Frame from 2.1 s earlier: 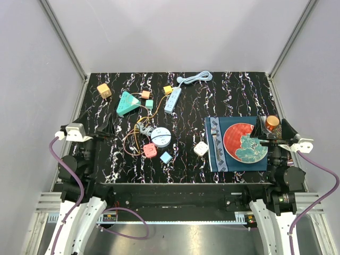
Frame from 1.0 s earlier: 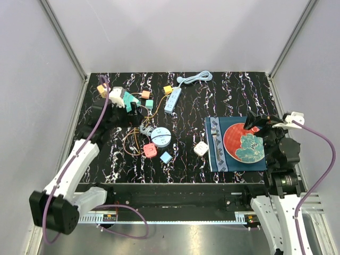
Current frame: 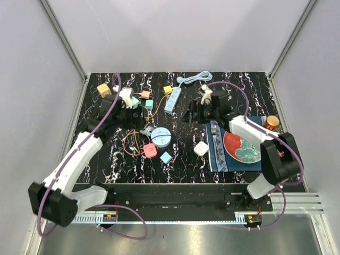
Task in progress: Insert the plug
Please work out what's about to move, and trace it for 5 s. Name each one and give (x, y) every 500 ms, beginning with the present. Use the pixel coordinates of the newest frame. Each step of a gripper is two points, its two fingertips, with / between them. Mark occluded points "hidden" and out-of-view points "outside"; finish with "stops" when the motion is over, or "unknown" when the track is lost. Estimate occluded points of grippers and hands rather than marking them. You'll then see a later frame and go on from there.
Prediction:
round blue power socket: (161, 137) (161, 137) (163, 138) (168, 138) (176, 136) stops
bundled grey-blue socket cord: (144, 129) (144, 129) (145, 129) (149, 129) (155, 130) stops
robot's left gripper: (128, 120)/(145, 122) (112, 124)/(132, 125) (109, 123)/(129, 124) (110, 124)/(129, 124) (110, 124)/(130, 124) (113, 124)/(132, 125) (131, 128)/(148, 133) (155, 140)/(170, 150) (161, 150)/(172, 160) (167, 159)/(174, 166) (169, 158)/(174, 164)
robot's right gripper: (181, 120)/(193, 119) (156, 125)/(169, 120) (151, 135)/(164, 127) (157, 136)/(171, 127) (167, 136)/(182, 128) (169, 142)/(183, 134) (171, 143)/(186, 135) (187, 135)/(205, 132) (196, 133)/(213, 132) (195, 133)/(211, 132) (194, 133)/(210, 132)

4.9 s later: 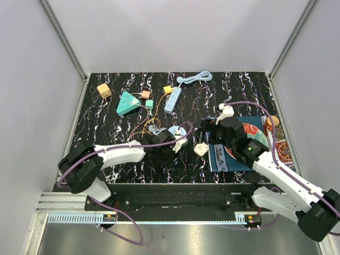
small blue charger plug: hidden (177, 148) (178, 148) (178, 147) (178, 145) (178, 142) (184, 129) (184, 127) (186, 123) (184, 125) (183, 128)
robot's left gripper: (169, 161)/(174, 166) (170, 146)/(176, 153) (172, 147)/(177, 154) (172, 144)/(177, 151) (172, 144)/(177, 151) (160, 134)/(174, 146) (143, 126)/(160, 131) (146, 126)/(161, 128) (164, 122)/(174, 125) (164, 148)/(173, 152) (164, 149)/(173, 153)
robot's right gripper: (194, 133)/(211, 132) (181, 133)/(194, 132) (176, 138)/(184, 138) (172, 144)/(178, 144) (171, 146)/(175, 146) (174, 139)/(178, 138) (183, 129)/(187, 128) (183, 128)/(187, 127) (184, 123)/(189, 122) (185, 120)/(190, 119) (182, 128)/(186, 126)

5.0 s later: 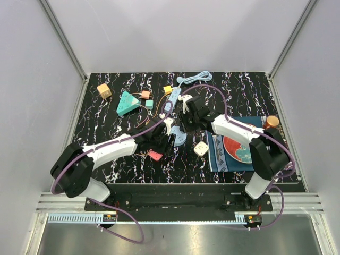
robot's left gripper: (164, 149)/(174, 153) (165, 149)/(174, 152) (165, 149)/(174, 152) (165, 149)/(174, 152) (165, 149)/(174, 152) (162, 143)/(172, 146) (130, 113)/(146, 115) (108, 112)/(128, 113) (102, 113)/(123, 112) stops
robot's right gripper: (181, 129)/(186, 127) (180, 129)/(184, 127) (181, 129)/(185, 126) (182, 129)/(186, 126) (181, 129)/(185, 126) (181, 128)/(185, 126) (181, 129)/(185, 127) (178, 128)/(182, 125) (178, 128)/(183, 126) (179, 135)/(191, 130) (175, 126)/(187, 121)

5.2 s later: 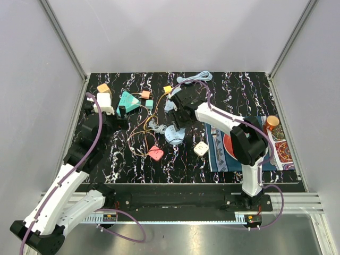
robot's left gripper: (104, 113)/(125, 113) (105, 113)/(126, 113) (106, 113)/(127, 113) (106, 113)/(127, 113) (106, 113)/(127, 113) (106, 113)/(126, 113) (105, 113)/(127, 113) (108, 113)/(129, 114) (110, 113)/(131, 115) stops
robot's right gripper: (177, 130)/(186, 126) (177, 130)/(185, 126) (179, 130)/(183, 128) (180, 131)/(184, 129) (179, 131)/(183, 129) (179, 130)/(183, 129) (173, 129)/(186, 123) (181, 126)/(197, 119) (195, 149)/(211, 144) (191, 150)/(206, 144) (189, 152)/(203, 146)

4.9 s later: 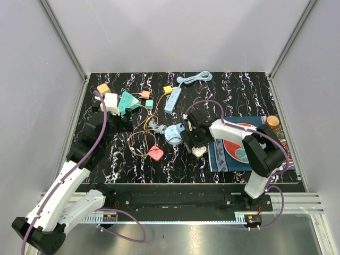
white square plug adapter: (199, 150) (198, 151) (195, 148) (187, 141) (182, 137) (180, 138) (178, 138) (176, 138) (172, 135) (168, 131) (169, 129)
robot's left gripper: (112, 113)/(132, 116) (112, 114)/(133, 116) (119, 115)/(138, 118) (148, 130)/(161, 133) (170, 135)/(181, 137) (176, 133)/(183, 133) (178, 135)/(183, 135) (181, 136)/(181, 136) (168, 130)/(169, 130) (164, 129)/(164, 129) (164, 126)/(165, 126)
robot's right gripper: (189, 152)/(203, 145) (191, 155)/(204, 148) (192, 153)/(203, 147) (185, 145)/(195, 137) (181, 143)/(190, 134) (180, 144)/(189, 134) (179, 145)/(188, 135) (179, 145)/(187, 135) (174, 134)/(187, 126) (170, 126)/(175, 125) (170, 123)/(170, 123)

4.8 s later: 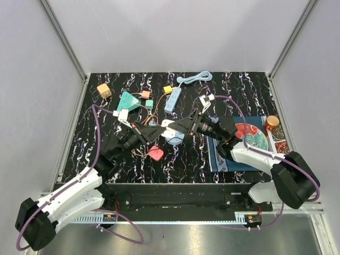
robot's left gripper: (164, 127)/(165, 127) (164, 129)/(167, 130) (169, 136)/(171, 137) (170, 136)/(170, 136) (171, 135)/(171, 135) (172, 135)/(173, 135) (163, 134)/(169, 136) (134, 122)/(151, 126) (113, 123)/(134, 127) (106, 125)/(127, 126) (106, 125)/(127, 127)
robot's right gripper: (169, 124)/(170, 124) (171, 125)/(171, 124) (170, 125)/(171, 125) (170, 125)/(171, 124) (167, 126)/(168, 125) (164, 126)/(165, 126) (164, 123)/(165, 122) (168, 125)/(170, 124) (168, 127)/(171, 126) (167, 130)/(170, 129) (167, 131)/(169, 130)

